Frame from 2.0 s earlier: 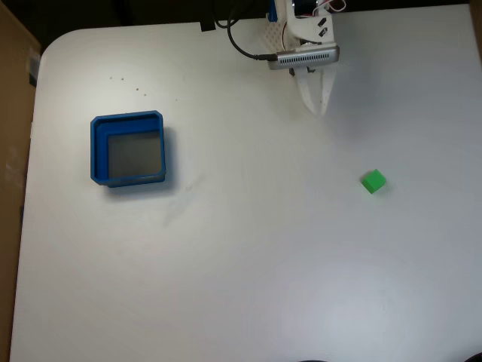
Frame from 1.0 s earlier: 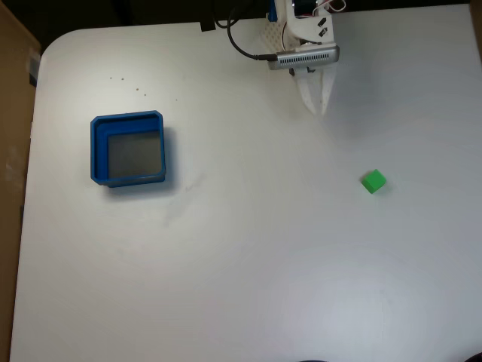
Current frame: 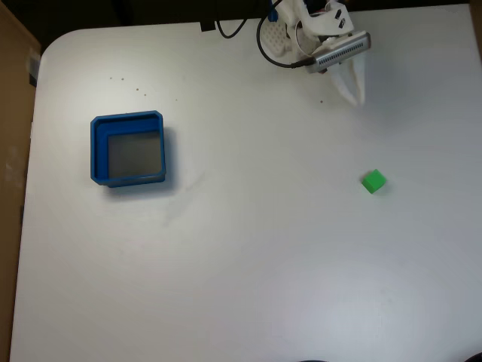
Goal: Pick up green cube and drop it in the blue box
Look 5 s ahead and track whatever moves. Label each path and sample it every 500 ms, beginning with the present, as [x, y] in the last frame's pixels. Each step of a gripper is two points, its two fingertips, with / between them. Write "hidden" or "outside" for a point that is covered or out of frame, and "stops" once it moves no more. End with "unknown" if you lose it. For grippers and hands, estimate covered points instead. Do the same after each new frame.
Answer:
gripper: [361, 102]/[360, 103] [367, 101]/[358, 106] [371, 101]/[355, 109] [382, 100]/[364, 108] [388, 110]/[371, 120] [399, 127]/[378, 138] [397, 136]/[377, 148] [386, 150]/[367, 161] [388, 169]/[371, 181] [388, 173]/[373, 186] [386, 177]/[371, 190]

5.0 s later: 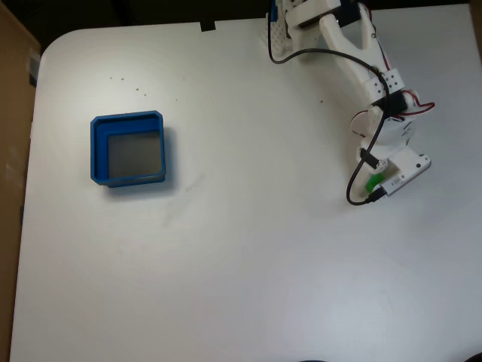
green cube: [374, 181] [374, 181] [374, 181] [374, 181] [375, 180] [350, 172] [281, 156] [212, 139] [162, 128] [142, 126] [129, 126]
gripper: [386, 177]/[371, 190] [384, 177]/[369, 190] [383, 178]/[368, 190] [382, 178]/[366, 191] [382, 178]/[375, 184] [385, 178]/[378, 183] [384, 174]/[375, 178] [251, 171]/[240, 168] [150, 123]/[142, 116] [150, 137]/[144, 131] [134, 141]/[128, 134]

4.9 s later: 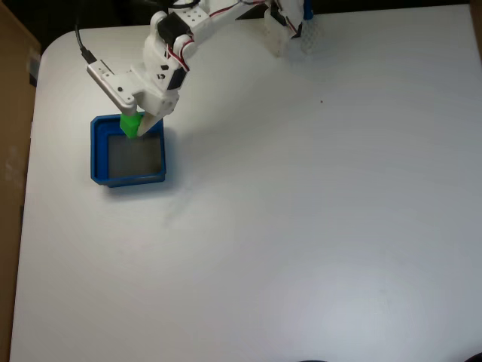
green cube: [131, 124] [121, 131] [120, 131] [119, 132] [118, 132] [125, 155] [129, 168] stops
gripper: [137, 135]/[130, 129] [126, 141]/[120, 135] [123, 142]/[117, 136] [123, 142]/[117, 136] [123, 142]/[117, 135] [123, 143]/[114, 132] [124, 141]/[115, 130] [147, 116]/[139, 107] [177, 86]/[175, 84] [206, 70]/[204, 68] [215, 78]/[213, 76]

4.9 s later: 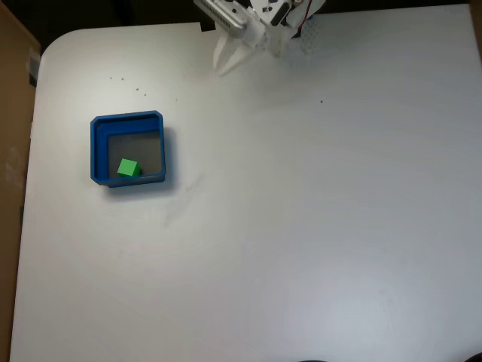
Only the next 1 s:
gripper: [215, 73]/[213, 71] [219, 95]/[217, 94] [268, 115]/[265, 114]

